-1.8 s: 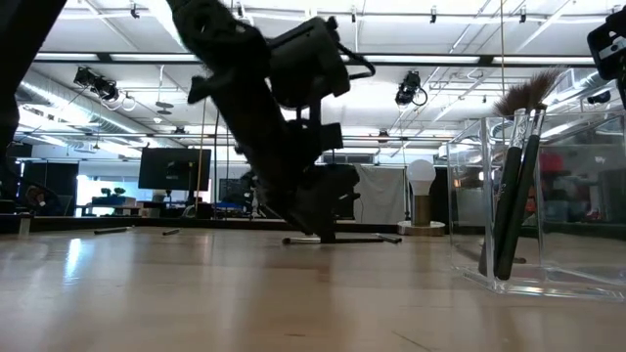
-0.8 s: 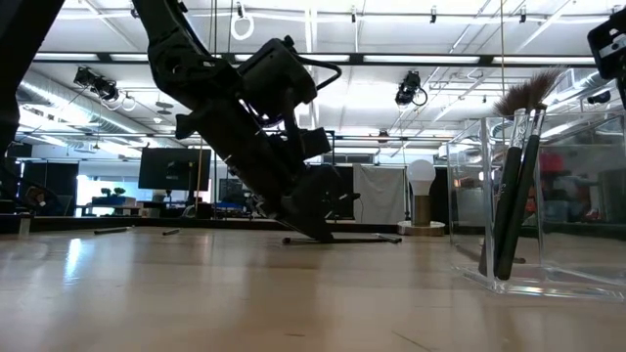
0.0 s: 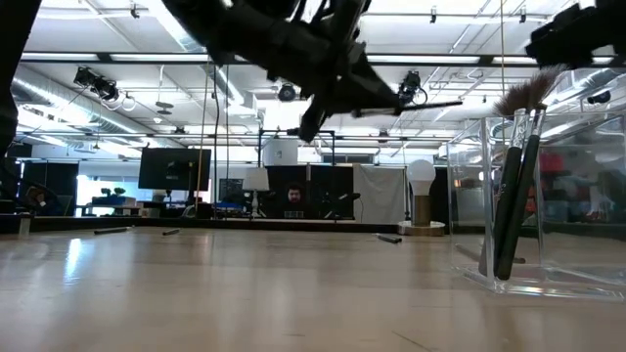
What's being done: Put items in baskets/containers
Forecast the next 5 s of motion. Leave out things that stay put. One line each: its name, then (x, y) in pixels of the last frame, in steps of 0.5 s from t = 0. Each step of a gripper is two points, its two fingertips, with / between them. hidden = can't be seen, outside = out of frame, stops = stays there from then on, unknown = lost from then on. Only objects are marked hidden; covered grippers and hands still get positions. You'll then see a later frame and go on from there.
slim black makeup brush: (407, 108) (417, 97) (415, 100) (415, 105) (438, 83) (475, 8) hidden hidden hidden hidden hidden
robot's left gripper: (401, 111)/(402, 109) (408, 98)/(410, 96) (406, 103)/(407, 101) (405, 104)/(407, 102) (398, 63)/(408, 44) (440, 36)/(458, 15) outside outside outside outside outside
robot's right gripper: (557, 40)/(528, 54) (469, 99)/(450, 81) (433, 107)/(426, 94) (430, 112)/(429, 110) (455, 144)/(455, 144) (509, 10)/(508, 11) outside/(519, 1) (521, 2)/(519, 3) (555, 50)/(521, 69) (619, 16)/(563, 50) outside/(610, 8)

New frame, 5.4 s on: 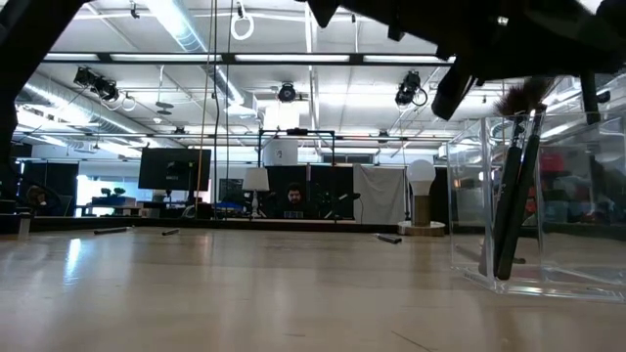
slim black makeup brush: (589, 93) (571, 181) (596, 198) stops
clear acrylic organizer: (546, 204) (533, 192) (534, 203) stops
fluffy black makeup brush: (508, 182) (487, 180) (496, 180) stops
fluffy black makeup brush: (525, 177) (503, 174) (514, 171) (509, 179) stops
robot's left gripper: (623, 65)/outside (594, 115)/(615, 99) (565, 75)/(606, 30) (510, 23)/outside (267, 103)/(283, 110) (191, 186)/(210, 193) (169, 212)/(204, 212) (168, 219)/(197, 218) (165, 235)/(183, 236) (172, 237)/(179, 238) (187, 238)/(189, 238)
robot's right gripper: outside/(615, 6) outside/(615, 8) outside/(615, 17) outside/(615, 16) outside/(615, 20) outside/(615, 30) outside/(614, 20) stops

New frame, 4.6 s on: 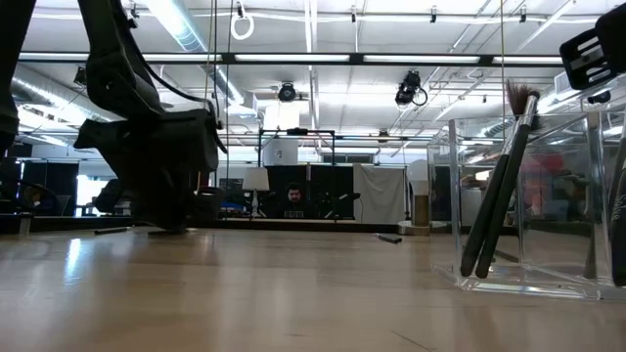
slim black makeup brush: (172, 232) (186, 234) (213, 220) (270, 175) (417, 52) (471, 28) (472, 31) (482, 28) (518, 22) hidden hidden
robot's left gripper: (175, 238)/(179, 238) (193, 237)/(195, 237) (219, 233)/(220, 233) (275, 176)/(277, 175) (429, 30)/(431, 28) (482, 21)/(485, 19) (483, 19)/(486, 17) (485, 25)/(488, 22) (474, 43)/(503, 25) (471, 54)/(507, 31) (467, 60)/(502, 38)
robot's right gripper: outside/(611, 23) outside/(611, 23) outside/(611, 23) outside/(597, 29) (537, 47)/(518, 66) (503, 21)/(487, 47) outside/(492, 18) outside/(505, 3) outside outside outside

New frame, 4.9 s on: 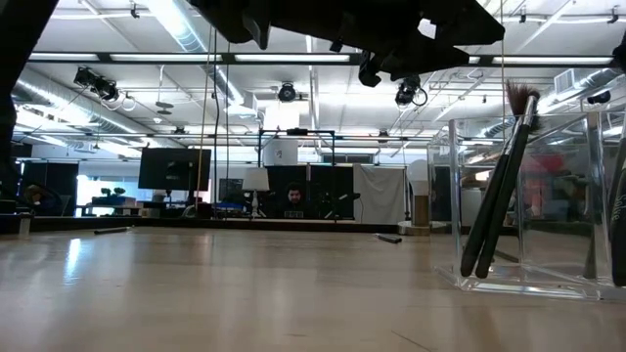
slim black makeup brush: (113, 231) (113, 231) (113, 231) (113, 231) (113, 231) (113, 231) (113, 231) (144, 231) (180, 235) (208, 237) (224, 239)
robot's left gripper: (468, 59)/(503, 36) (467, 61)/(501, 38) (466, 62)/(501, 39) (359, 159)/(389, 156) (207, 177)/(226, 189) (137, 206)/(165, 210) (111, 229)/(143, 228) (143, 231)/(158, 231) (193, 239)/(201, 239) (217, 247)/(219, 248) (233, 247)/(234, 247)

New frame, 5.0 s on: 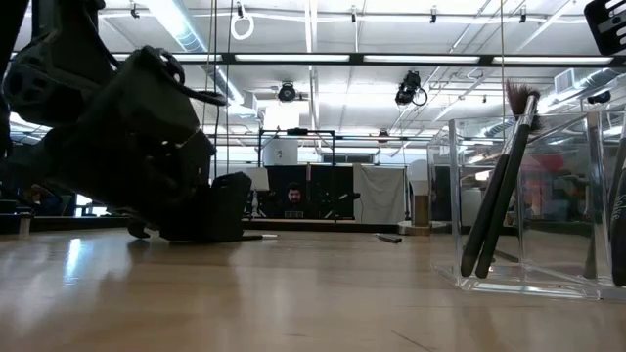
slim black makeup brush: (224, 239) (246, 217) (303, 153) (381, 78) (457, 15) (459, 18) (486, 11) hidden hidden hidden hidden
robot's left gripper: (233, 247)/(234, 247) (261, 221)/(262, 221) (305, 153)/(307, 153) (418, 38)/(419, 36) (449, 16)/(451, 14) (448, 19)/(451, 16) (440, 38)/(454, 24) (432, 62)/(457, 37) (431, 63)/(456, 40) (430, 65)/(456, 41) (424, 68)/(450, 46)
robot's right gripper: outside outside outside/(624, 16) (540, 56)/(515, 79) (507, 0)/(482, 30) (491, 6)/(484, 14) outside outside outside outside outside

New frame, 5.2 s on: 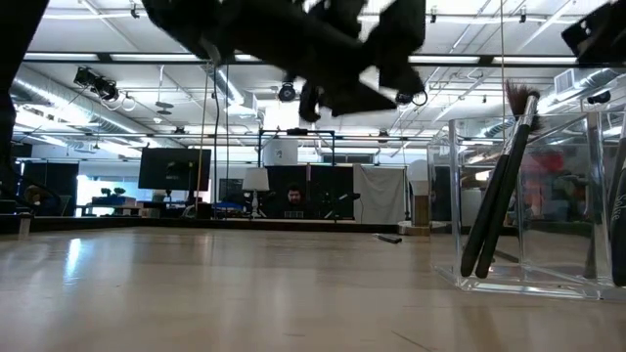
slim black makeup brush: (386, 239) (386, 239) (386, 239) (386, 239) (366, 239) (331, 240) (302, 240) (302, 240) (311, 240) (325, 240) (336, 241)
robot's left gripper: (397, 105)/(425, 90) (375, 209)/(400, 198) (372, 239)/(400, 237) (362, 251)/(389, 251) (357, 253)/(372, 254) (327, 239)/(338, 242) (285, 217)/(307, 224) (247, 228)/(278, 239) (286, 206)/(319, 209) (319, 242)/(352, 244) (321, 261)/(337, 265)
robot's right gripper: (624, 46)/(585, 64) (558, 82)/(548, 88) (558, 80)/(547, 86) (558, 80)/(547, 86) (558, 80)/(547, 86) (559, 98)/(548, 104) (566, 100)/(553, 106) (567, 98)/(552, 104) (566, 96)/(552, 103) (565, 86)/(550, 94) (566, 86)/(550, 94)

